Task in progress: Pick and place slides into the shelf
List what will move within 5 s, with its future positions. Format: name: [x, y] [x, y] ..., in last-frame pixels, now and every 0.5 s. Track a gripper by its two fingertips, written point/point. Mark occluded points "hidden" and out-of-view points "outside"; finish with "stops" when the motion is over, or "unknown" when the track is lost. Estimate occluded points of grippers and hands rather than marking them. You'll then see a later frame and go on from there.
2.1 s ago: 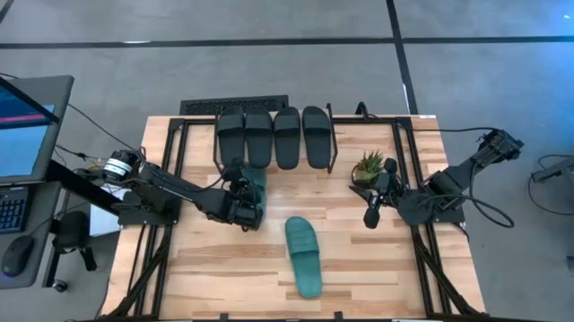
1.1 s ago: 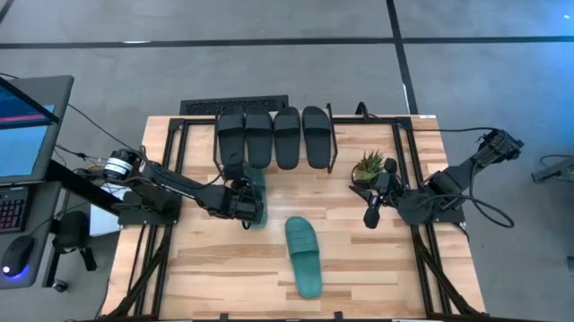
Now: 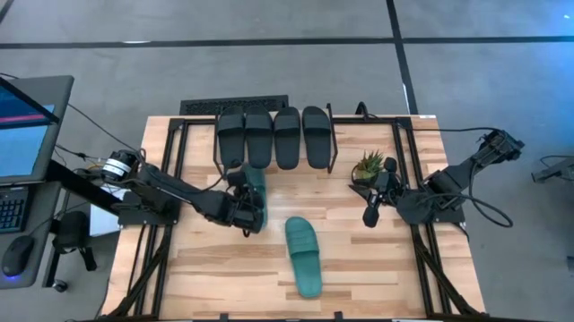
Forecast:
green slide sandal: [254, 196] [254, 196] [254, 196] [254, 196] [254, 196] [254, 196] [254, 195] [254, 188] [254, 180] [254, 172] [253, 165]
robot's left gripper: [255, 190]/[256, 192] [258, 211]/[259, 213] [256, 224]/[256, 226] [258, 226]/[259, 228] [258, 226]/[259, 228] [258, 227]/[258, 228] [257, 226]/[257, 227] [255, 217]/[255, 217] [253, 204]/[253, 205] [255, 197]/[255, 198] [254, 189]/[254, 190]

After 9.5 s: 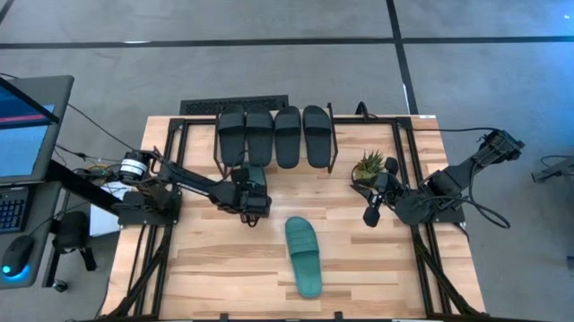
robot's left gripper: [251, 190]/[251, 191] [252, 196]/[252, 196] [250, 220]/[250, 221] [241, 222]/[241, 223] [221, 211]/[221, 212] [226, 213]/[227, 214] [228, 216]/[228, 217] [224, 221]/[224, 222] stops
robot's right gripper: [351, 185]/[352, 182] [350, 187]/[352, 183] [349, 203]/[349, 199] [338, 238]/[338, 234] [318, 256]/[319, 252] [317, 259]/[319, 253] [315, 256]/[317, 246] [308, 256]/[310, 248] [304, 252]/[305, 244] stops

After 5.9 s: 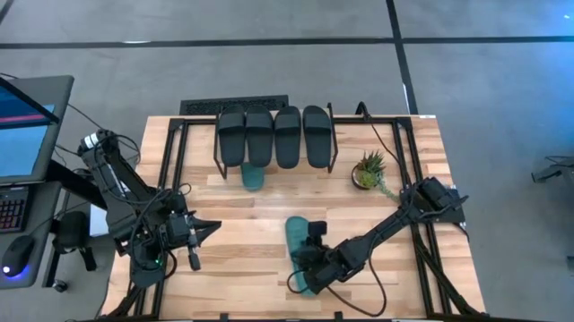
green slide sandal: [302, 255] [297, 246] [292, 233] [285, 213] [281, 196] [280, 191] stops
robot's left gripper: [223, 223]/[223, 224] [223, 223]/[223, 224] [223, 222]/[223, 223] [222, 220]/[222, 221] [221, 217]/[221, 218] [220, 213]/[220, 214] stops
robot's right gripper: [299, 250]/[299, 242] [296, 238]/[296, 237] [291, 222]/[291, 222] [282, 197]/[282, 197] [278, 184]/[278, 184] [276, 179]/[276, 179] [275, 177]/[275, 177] [273, 178]/[273, 176] [272, 186]/[272, 183] [267, 207]/[267, 206] [274, 219]/[274, 219]

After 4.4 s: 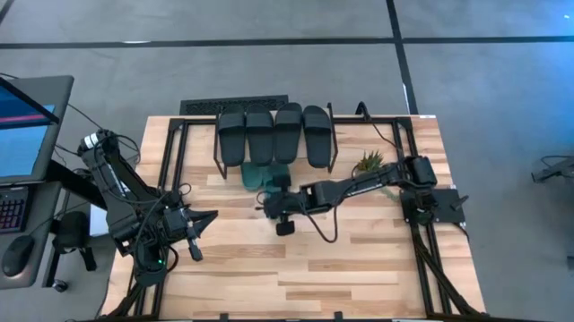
robot's right gripper: [267, 206]/[267, 205] [272, 217]/[272, 216] [276, 230]/[276, 230] [270, 229]/[270, 229] [267, 226]/[267, 226] [272, 222]/[272, 222] [270, 209]/[270, 209] [273, 227]/[273, 227] [280, 223]/[280, 223] stops

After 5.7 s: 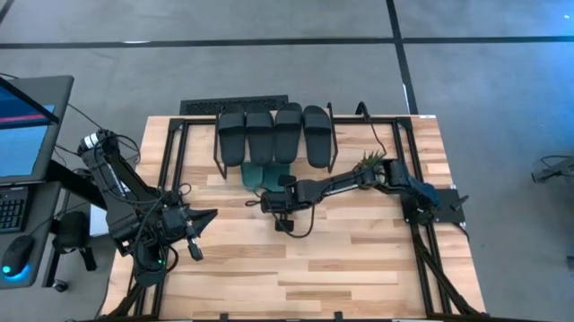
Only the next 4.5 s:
green slide sandal: [277, 170] [278, 162] [278, 158] stops
robot's left gripper: [219, 211]/[219, 212] [219, 211]/[219, 212] [219, 211]/[219, 211] [219, 211]/[219, 211] [219, 211]/[219, 212] [219, 211]/[219, 212] [219, 211]/[219, 212] [218, 199]/[218, 200] [232, 171]/[233, 171] [264, 147]/[264, 148]
robot's right gripper: [278, 206]/[278, 206] [279, 193]/[279, 193] [279, 190]/[279, 190] [279, 188]/[279, 188] [273, 194]/[273, 194] [266, 206]/[266, 206] [255, 207]/[255, 207] [285, 176]/[285, 176] [333, 167]/[333, 167] [344, 155]/[344, 155]

